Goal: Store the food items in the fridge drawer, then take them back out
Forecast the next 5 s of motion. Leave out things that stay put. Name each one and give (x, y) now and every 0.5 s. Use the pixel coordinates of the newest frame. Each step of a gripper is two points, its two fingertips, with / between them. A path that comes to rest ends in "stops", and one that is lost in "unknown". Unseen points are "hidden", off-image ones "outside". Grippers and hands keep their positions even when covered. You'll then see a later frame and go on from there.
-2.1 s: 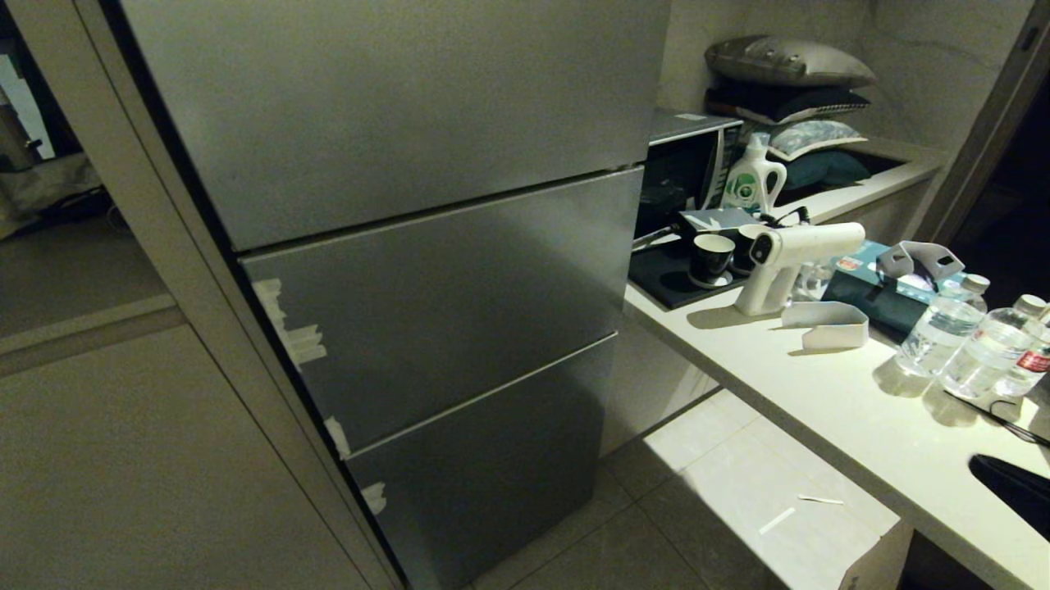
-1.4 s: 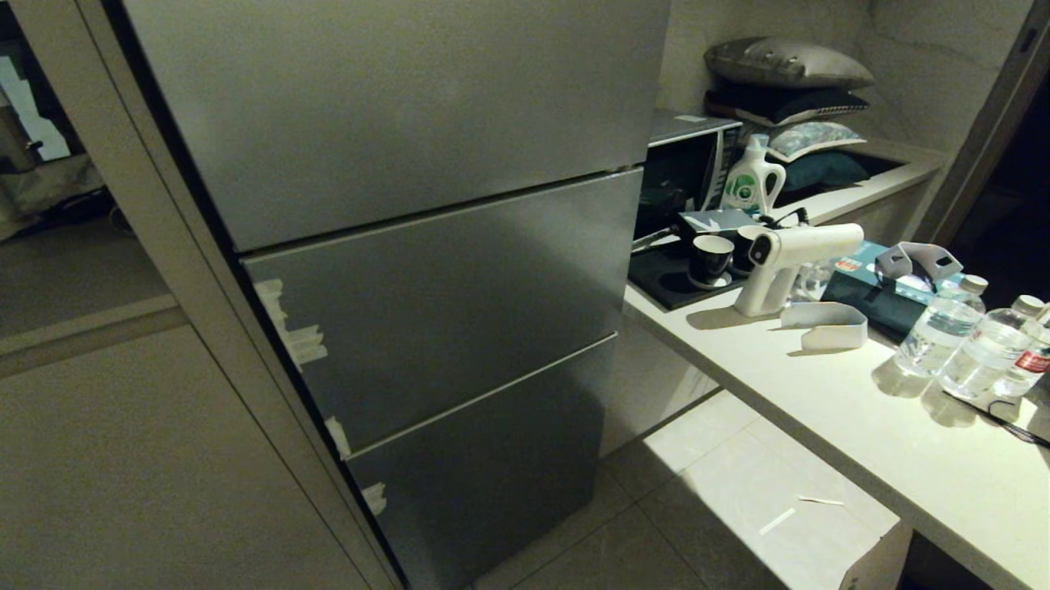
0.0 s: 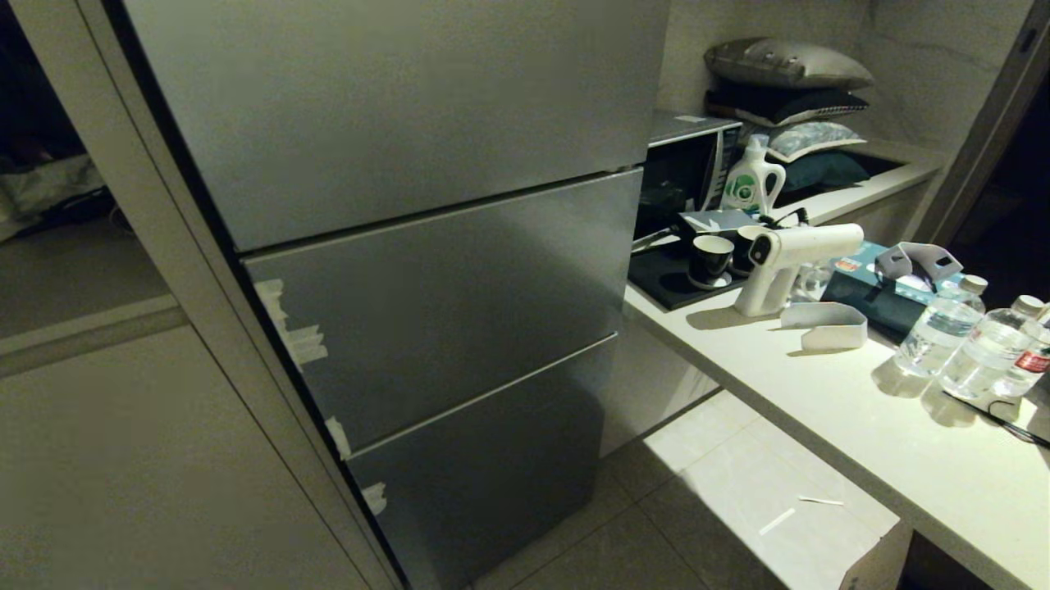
gray fridge door with tape strips: (459, 300) (488, 301) (522, 302) (555, 305) (551, 320) (550, 333) (548, 344) stops
left gripper: outside outside outside outside outside outside outside outside (224, 426)/(229, 439) (289, 385)/(293, 395) (328, 363)/(331, 373)

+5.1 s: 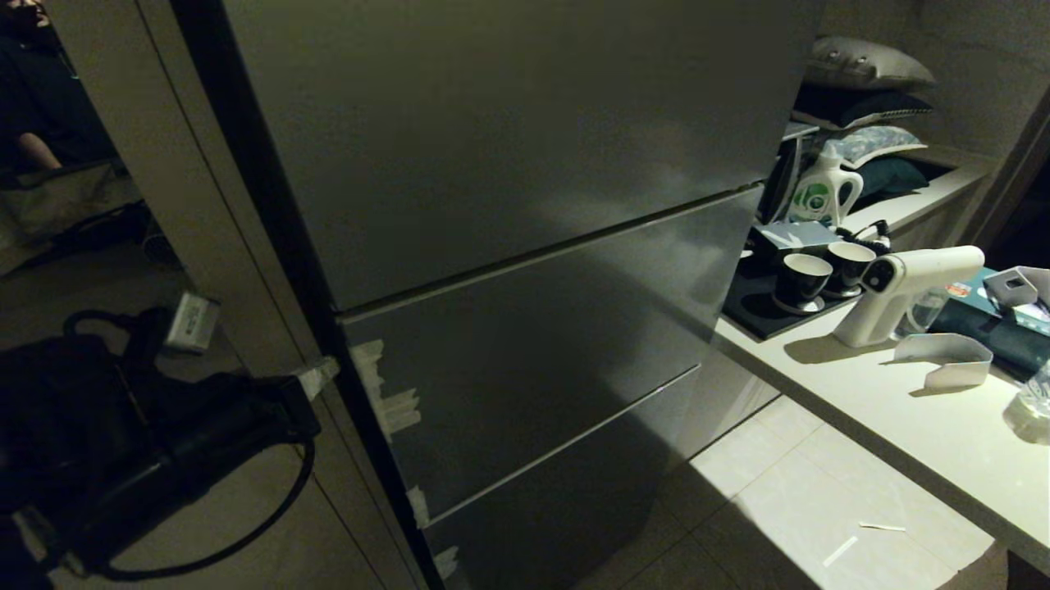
gray fridge door with tape strips: (548, 344) (548, 344) (548, 344) (548, 344) (552, 355) (558, 371) (579, 396) (662, 433) (827, 442) (859, 441) (831, 446)
left gripper: (333, 361)/(336, 370) (345, 364)/(349, 373) (353, 370)/(357, 380) (355, 373)/(359, 383) (367, 390)/(370, 400) (384, 412)/(387, 424) (426, 452)/(430, 466) (480, 531)/(486, 549) (482, 581)/(490, 588) (461, 576)/(469, 588) (352, 505)/(361, 522)

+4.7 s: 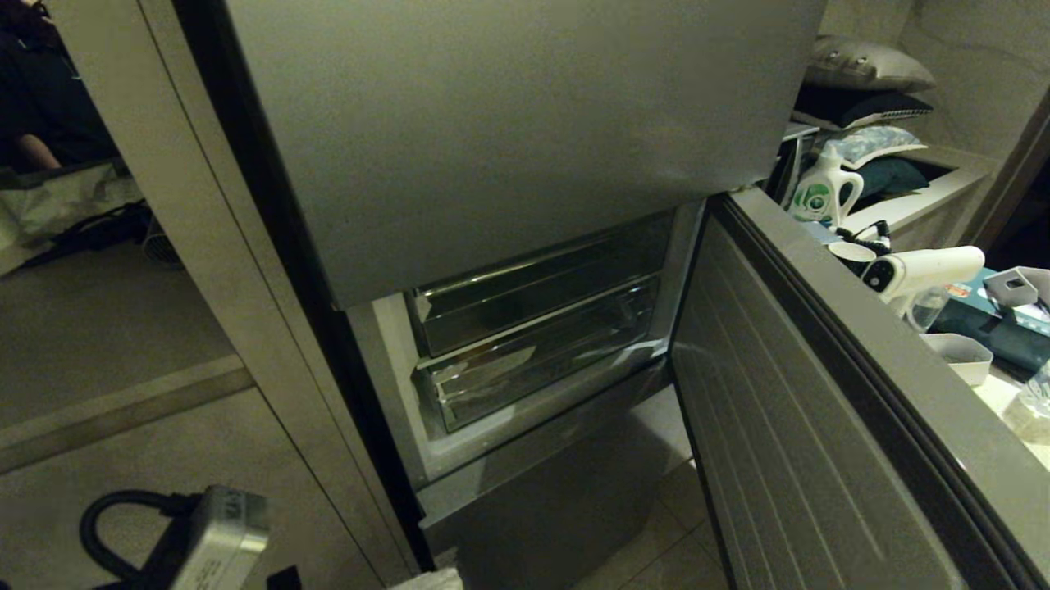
gray fridge door with tape strips: (855, 442) (821, 448) (802, 449) (802, 449) (802, 449) (794, 441) (777, 424) (759, 405) (740, 386) (730, 375) (730, 375)
left gripper: (453, 572)/(461, 588) (296, 481)/(306, 497) (85, 515)/(95, 531) outside outside outside outside outside outside outside outside

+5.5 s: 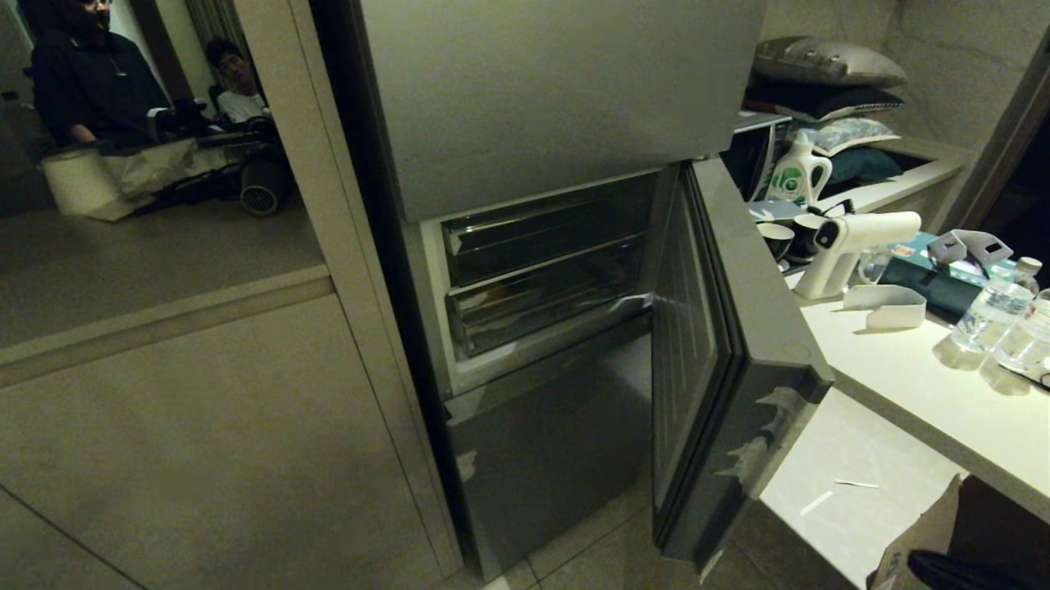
gray fridge door with tape strips: (730, 375) (730, 375) (730, 375) (745, 374) (774, 370) (797, 367) (809, 365) (825, 361) (849, 353) (864, 344) (870, 340)
right gripper: (914, 554)/(911, 564) (814, 474)/(812, 484) (783, 452)/(781, 461) (785, 437)/(783, 447) (850, 449)/(848, 458) (905, 449)/(902, 459) (899, 430)/(896, 440) (879, 402)/(876, 412) (939, 390)/(936, 398) outside outside

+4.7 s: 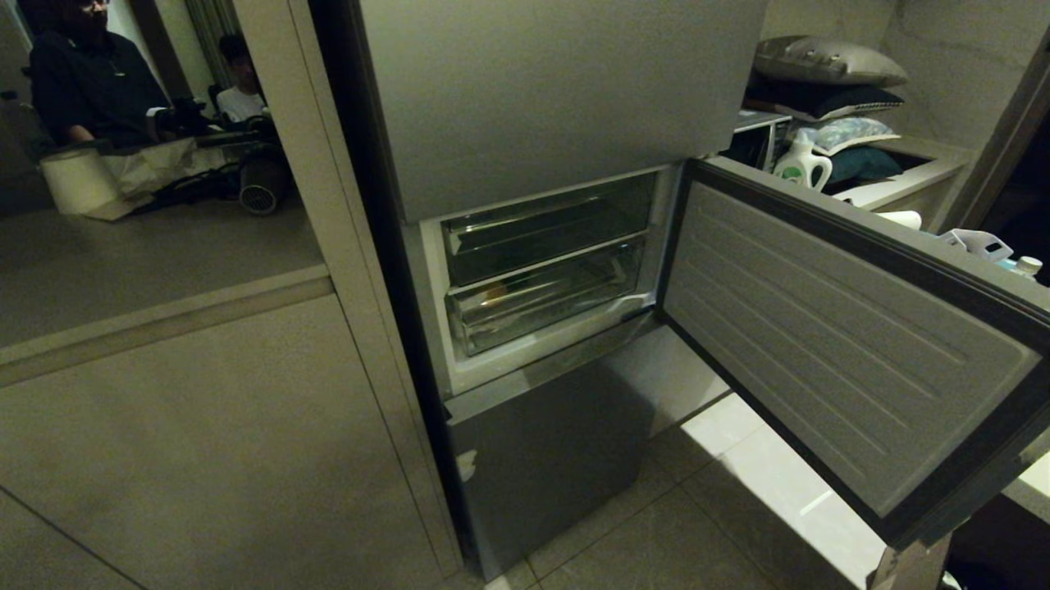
gray fridge door with tape strips: (868, 341) (871, 339) (871, 339) (873, 337) (877, 330) (880, 325) (881, 325) (881, 325) (881, 325) (903, 331) (970, 352)
right gripper: outside outside outside (963, 344)/(961, 352) (976, 338)/(973, 344) (996, 344)/(994, 352) (1004, 424)/(1003, 434) outside outside outside outside

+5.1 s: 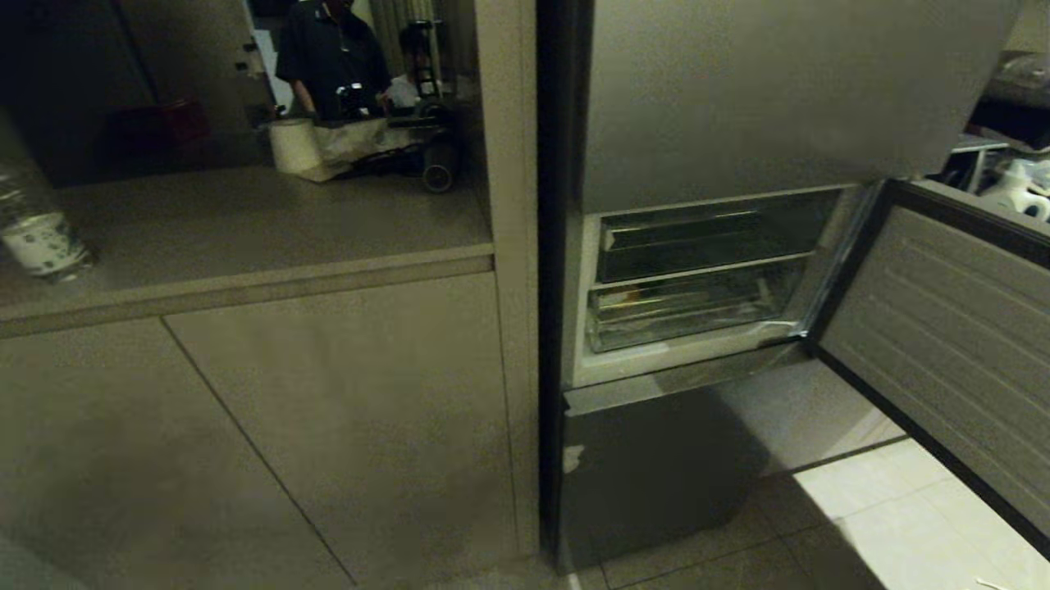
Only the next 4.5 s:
gray fridge door with tape strips: (988, 357) (1020, 366) (1029, 370) (1036, 350) (1041, 322) (1045, 281) (1047, 248) (1048, 248) (1048, 299) (1048, 347)

